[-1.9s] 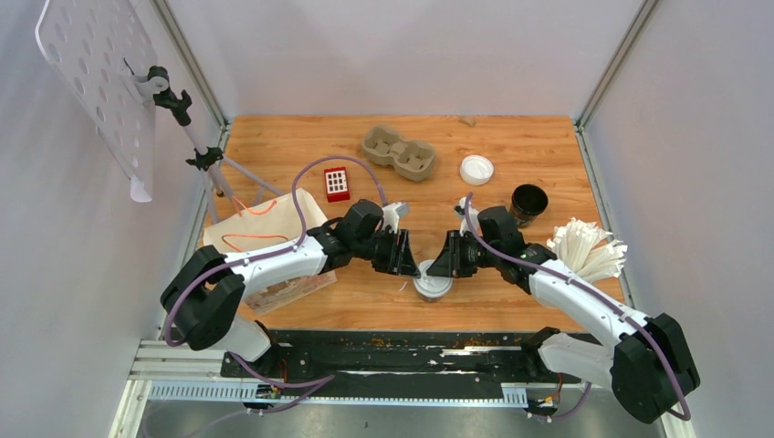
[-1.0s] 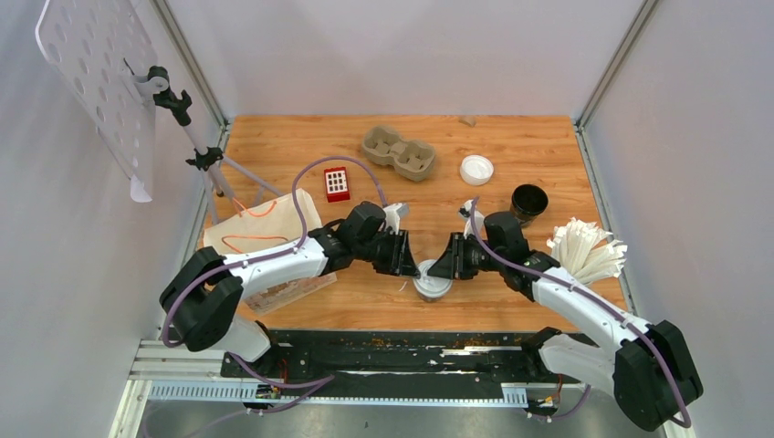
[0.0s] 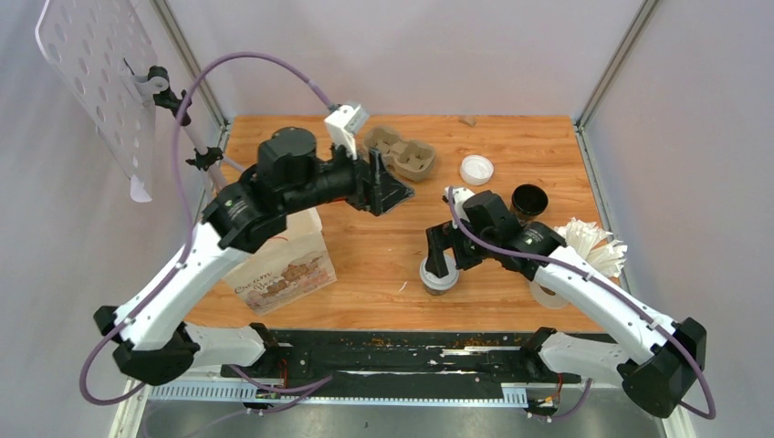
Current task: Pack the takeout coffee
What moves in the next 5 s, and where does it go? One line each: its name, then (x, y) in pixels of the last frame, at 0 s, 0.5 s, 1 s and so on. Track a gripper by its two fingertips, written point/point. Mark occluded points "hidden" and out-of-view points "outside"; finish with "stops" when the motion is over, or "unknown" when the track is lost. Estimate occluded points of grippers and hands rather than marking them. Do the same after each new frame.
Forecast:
dark coffee cup with white lid: (439, 275) (439, 275) (439, 275) (439, 275) (439, 275) (439, 275) (457, 269) (487, 259) (516, 249) (512, 250) (505, 250)
robot's left gripper: (390, 179)/(413, 192) (349, 190)/(379, 207) (344, 195)/(375, 212) (343, 197)/(375, 214) (343, 196)/(375, 214) (343, 196)/(375, 214) (342, 196)/(374, 214) (340, 197)/(372, 215) stops
robot's right gripper: (427, 268)/(457, 255) (424, 275)/(455, 260) (424, 276)/(454, 261) (424, 275)/(452, 261) (422, 276)/(452, 261) (421, 276)/(452, 261) (424, 276)/(451, 262) (451, 254)/(481, 244) (501, 240)/(533, 241) (496, 243)/(527, 244) (492, 241)/(528, 242)

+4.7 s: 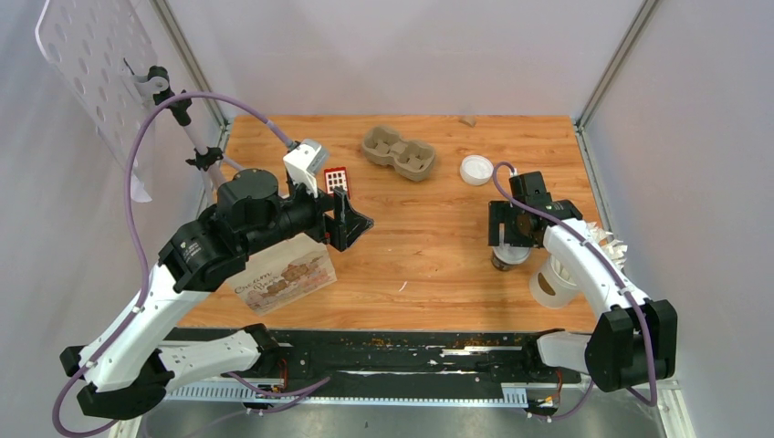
robot's left gripper: (340, 202)/(372, 221) (340, 202)/(372, 221) (340, 203)/(372, 221) (343, 216)/(373, 235) (346, 223)/(374, 243) stops
robot's right gripper: (495, 242)/(527, 243) (492, 232)/(528, 233) (492, 224)/(520, 224) (485, 177)/(504, 173) (498, 168)/(512, 166) (486, 162)/(495, 161) (478, 164)/(487, 165) (463, 165)/(471, 164) (462, 165)/(468, 164) stops

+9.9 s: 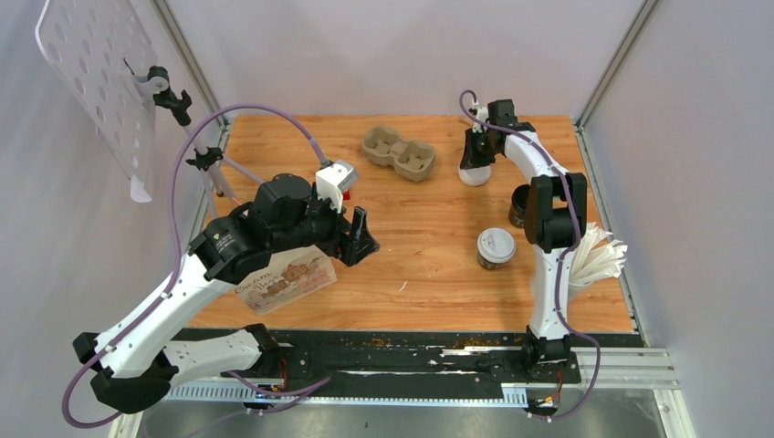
white plastic lid: (474, 171) (473, 172) (475, 167) (459, 175) (413, 213) (405, 222) (410, 232) (410, 219) stops
robot's left gripper: (352, 227)/(379, 246) (352, 227)/(379, 246) (344, 221)/(376, 239) (339, 209)/(370, 234) (370, 216)/(390, 250) (373, 216)/(388, 258) (375, 218)/(387, 262) (394, 212)/(407, 252) (395, 204)/(410, 245) stops
robot's right gripper: (463, 165)/(463, 165) (462, 164)/(462, 164) (468, 159)/(468, 159) (464, 155)/(464, 155) (406, 204)/(406, 204) (405, 213)/(405, 213) (411, 229)/(411, 229) (414, 211)/(414, 211) stops

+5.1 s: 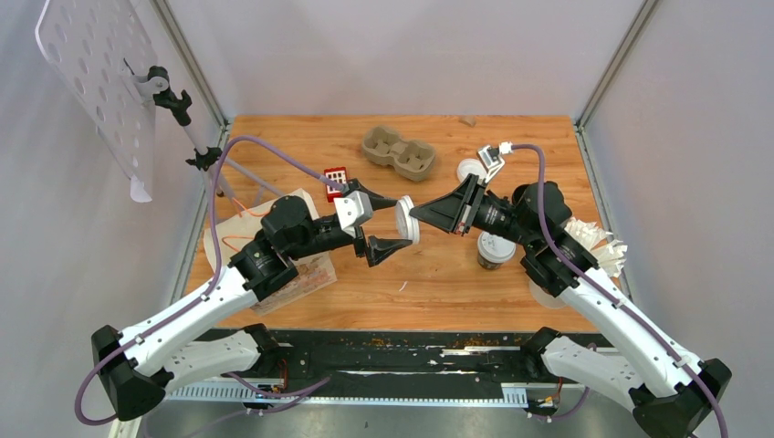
white plastic lid: (408, 220) (397, 227) (381, 245) (377, 260) (380, 261) (380, 261) (380, 261) (380, 261) (380, 261) (380, 261) (362, 258)
dark translucent cup: (527, 205) (527, 205) (527, 205) (527, 205) (527, 205) (527, 205) (527, 205) (528, 204) (530, 202) (539, 189) (502, 209)
robot's left gripper: (398, 204)/(411, 241) (387, 212)/(401, 247) (372, 231)/(383, 266) (369, 246)/(380, 278) (372, 247)/(383, 279) (372, 247)/(383, 279) (372, 247)/(383, 279) (371, 247)/(382, 279) (371, 247)/(382, 279) (370, 247)/(382, 278) (358, 227)/(373, 260)
robot's right gripper: (410, 212)/(410, 212) (421, 211)/(430, 212) (475, 175)/(500, 174) (514, 192)/(525, 192) (510, 196)/(516, 196) (513, 196)/(513, 196) (511, 196)/(514, 196) (514, 196)/(514, 196) (517, 195)/(517, 195) (526, 178)/(526, 178) (491, 161)/(491, 161)

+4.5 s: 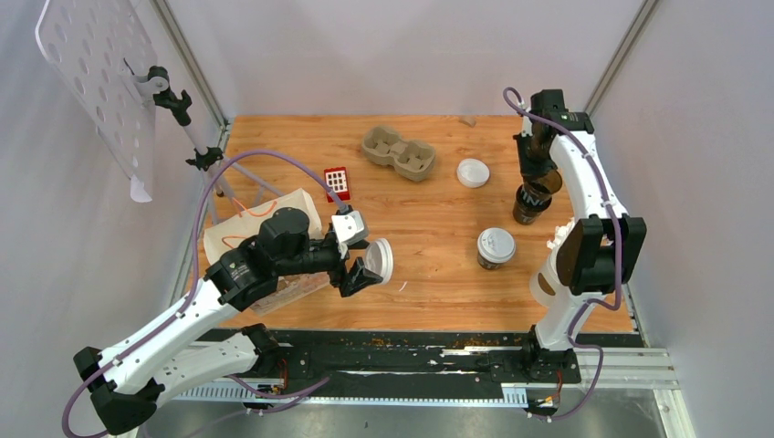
white plastic lid: (380, 261) (362, 258) (344, 254) (326, 251) (333, 248) (341, 246) (374, 240) (396, 244) (403, 246) (416, 242) (419, 245)
dark translucent cup: (539, 189) (501, 209) (464, 229) (426, 250) stops
robot's left gripper: (370, 247)/(382, 278) (357, 227)/(373, 259) (329, 229)/(347, 262) (315, 236)/(335, 269) (318, 240)/(338, 272) (326, 235)/(346, 266) (361, 226)/(382, 251) (385, 235)/(405, 257) (394, 229)/(414, 250) (407, 230)/(427, 251) (410, 232)/(431, 253)
robot's right gripper: (526, 178)/(526, 178) (489, 162)/(489, 162) (427, 221)/(427, 221) (413, 250)/(413, 250) (408, 256)/(410, 254) (410, 234)/(420, 230) (433, 220)/(467, 209) (457, 218)/(492, 207) (466, 216)/(503, 205) (475, 215)/(513, 205) (476, 217)/(514, 207)

